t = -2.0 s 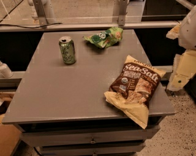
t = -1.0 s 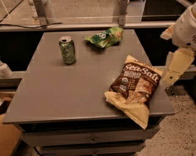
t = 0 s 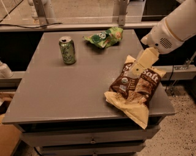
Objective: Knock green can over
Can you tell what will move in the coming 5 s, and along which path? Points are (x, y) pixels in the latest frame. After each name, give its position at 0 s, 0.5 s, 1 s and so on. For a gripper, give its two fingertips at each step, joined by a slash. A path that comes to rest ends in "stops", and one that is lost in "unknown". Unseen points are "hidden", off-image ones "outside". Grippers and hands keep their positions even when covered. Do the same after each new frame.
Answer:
robot gripper: (130, 76)/(142, 41) (122, 72)/(136, 40) (111, 70)/(126, 40) (97, 69)/(113, 39) (81, 69)/(99, 41) (70, 67)/(89, 40) (64, 65)/(83, 39) (62, 62)/(80, 38) (57, 59)/(75, 37) (54, 55)/(68, 37) (56, 51)/(62, 42)

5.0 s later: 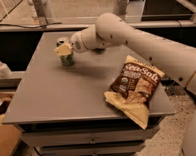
green soda can: (65, 52) (73, 52) (81, 52) (89, 51) (92, 49) (93, 52) (95, 55) (93, 58) (92, 60) (90, 64) (87, 67)
robot gripper: (56, 51)/(62, 42) (63, 52)/(70, 43) (72, 53)/(78, 44) (80, 53)/(85, 44) (85, 54)/(89, 44) (87, 58)/(90, 48) (89, 62)/(92, 52) (89, 66)/(91, 55) (88, 69)/(90, 58) (89, 75)/(86, 57) (89, 81)/(83, 56)

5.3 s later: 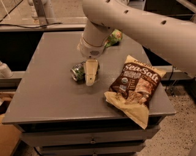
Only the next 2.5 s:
robot gripper: (89, 84)/(80, 55) (93, 82)/(89, 50) (98, 76)/(103, 46) (107, 68)/(116, 39) (115, 63)/(130, 36) (120, 60)/(138, 35)

